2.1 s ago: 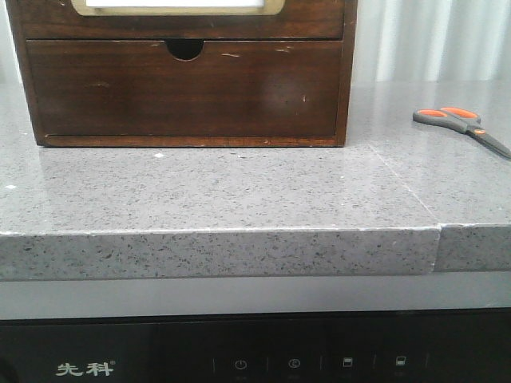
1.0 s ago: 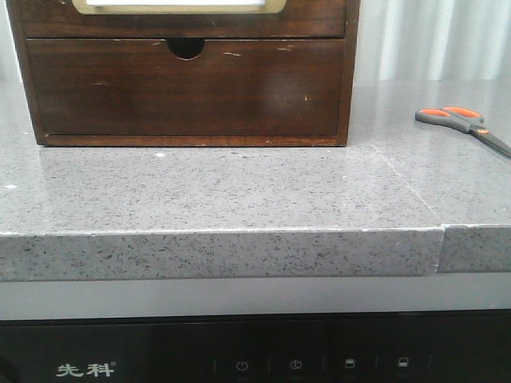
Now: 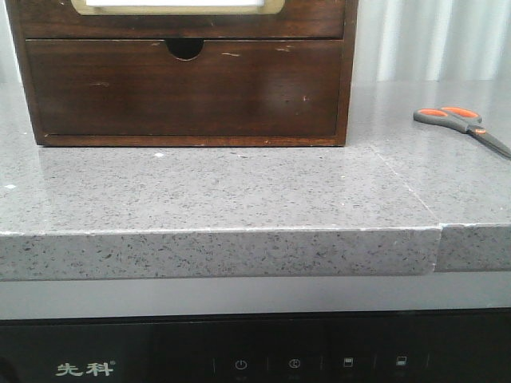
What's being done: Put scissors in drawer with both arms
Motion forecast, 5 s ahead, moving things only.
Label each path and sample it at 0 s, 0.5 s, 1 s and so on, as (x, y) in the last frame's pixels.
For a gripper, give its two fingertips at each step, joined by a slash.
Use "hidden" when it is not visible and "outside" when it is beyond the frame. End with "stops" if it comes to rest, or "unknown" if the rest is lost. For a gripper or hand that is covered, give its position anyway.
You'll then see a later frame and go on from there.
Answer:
wooden drawer with white handle: (182, 18) (182, 18) (182, 18) (182, 18) (182, 18) (183, 18) (186, 22) (194, 32) (197, 36) stops
left gripper: outside outside outside (64, 46)/(60, 43) (115, 40)/(110, 38) (112, 28)/(107, 26) (93, 24)/(89, 21) (34, 56)/(31, 51) (20, 109)/(18, 100) outside outside

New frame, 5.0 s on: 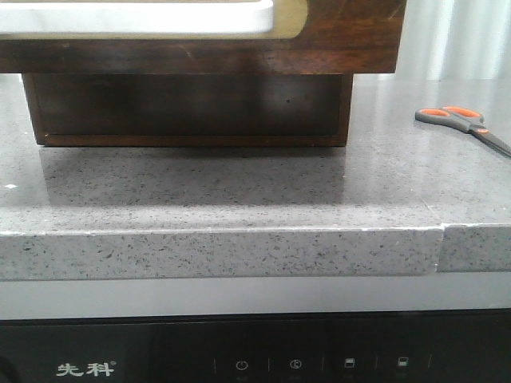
grey and orange scissors: (462, 126) (462, 126) (462, 126) (459, 123) (469, 42) hidden hidden hidden hidden hidden hidden
right gripper: outside (492, 109)/(509, 105) (468, 135)/(507, 130) (488, 140)/(500, 137) (503, 60)/(509, 57) outside outside outside outside outside outside

